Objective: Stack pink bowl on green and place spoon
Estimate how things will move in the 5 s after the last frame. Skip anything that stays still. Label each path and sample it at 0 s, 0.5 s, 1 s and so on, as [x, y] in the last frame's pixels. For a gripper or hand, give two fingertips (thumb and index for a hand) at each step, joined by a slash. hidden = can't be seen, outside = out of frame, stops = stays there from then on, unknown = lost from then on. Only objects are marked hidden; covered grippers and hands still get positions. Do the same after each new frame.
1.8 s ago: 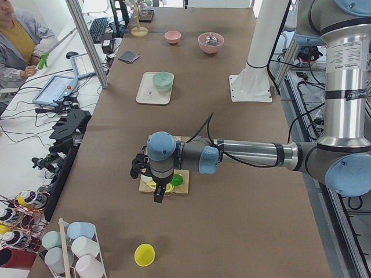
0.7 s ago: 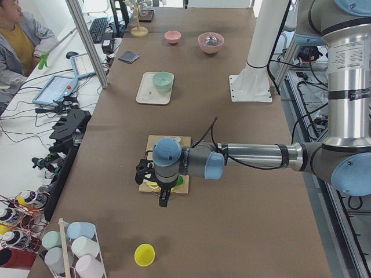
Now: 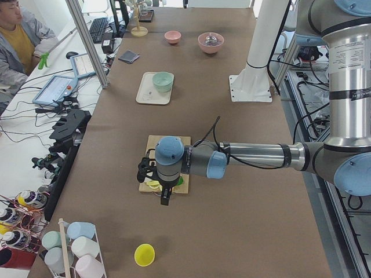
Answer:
small pink bowl: [173, 37] [173, 37] [173, 37] [173, 37] [173, 37] [173, 37] [173, 38] [171, 39] [166, 40] [162, 41] [159, 46]
left gripper: [165, 205]/[165, 201] [164, 204]/[164, 201] [163, 204]/[163, 200] [162, 203]/[162, 200] [162, 203]/[163, 200] [162, 203]/[163, 199] [162, 202]/[162, 198] [161, 199]/[162, 196] [162, 194]/[162, 190] [162, 188]/[163, 185] [161, 176]/[162, 172]
right gripper: [185, 9]/[186, 8] [185, 9]/[186, 8] [184, 9]/[185, 9] [184, 10]/[185, 9] [178, 22]/[179, 20] [172, 33]/[173, 31] [172, 35]/[172, 33] [170, 36]/[170, 34] [167, 37]/[167, 35] [163, 37]/[164, 36] [161, 43]/[162, 41]
hand on the left: outside outside outside outside outside [25, 47]/[29, 51] [17, 29]/[19, 28] [12, 19]/[14, 15] stops

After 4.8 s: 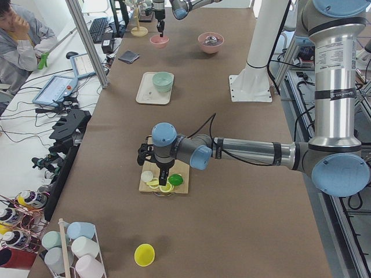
small pink bowl: [159, 41] [159, 53] [161, 64] [162, 71] [163, 76] stops
white spoon: hidden [170, 143] [170, 143] [170, 143] [170, 143] [170, 143] [169, 142] [168, 138] [163, 116] [159, 90] [157, 75]
left gripper: [162, 185]/[163, 182] [160, 162]/[160, 159] [160, 150]/[160, 147] [160, 148]/[160, 145] [161, 149]/[161, 145] [163, 148]/[163, 145] [164, 147]/[164, 144] [165, 142]/[165, 140] [161, 120]/[161, 118] [155, 93]/[155, 91] [152, 80]/[152, 78]
right gripper: [161, 38]/[162, 36] [162, 50]/[163, 48] [164, 60]/[165, 58] [165, 66]/[167, 65] [166, 70]/[168, 69] [165, 71]/[168, 68] [163, 69]/[168, 65] [162, 66]/[167, 61] [161, 55]/[166, 51] [163, 41]/[167, 37] [164, 31]/[167, 28]
hand on the left: [14, 21]/[16, 16] [14, 21]/[16, 16] [13, 21]/[15, 16] [12, 21]/[13, 16] [12, 20]/[13, 16] [10, 20]/[11, 15] [8, 20]/[9, 15] [5, 20]/[7, 14] [4, 20]/[6, 13] [8, 21]/[11, 14] [10, 22]/[13, 15]

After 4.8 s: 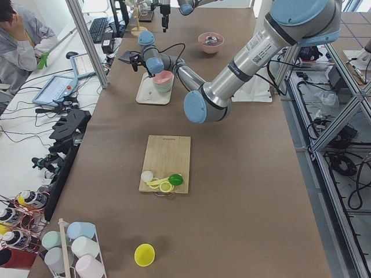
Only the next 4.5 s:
left gripper: [151, 78]/[151, 76] [152, 83]/[152, 81] [153, 88]/[153, 85] [152, 127]/[153, 124] [151, 174]/[153, 171] [150, 217]/[153, 214] [153, 216]/[156, 213] [155, 216]/[160, 213] [156, 214]/[161, 210] [154, 209]/[159, 206]
right gripper: [164, 32]/[167, 30] [164, 30]/[166, 27] [163, 27]/[166, 24] [166, 21]/[168, 19] [169, 14]/[171, 13] [172, 8]/[173, 8] stops

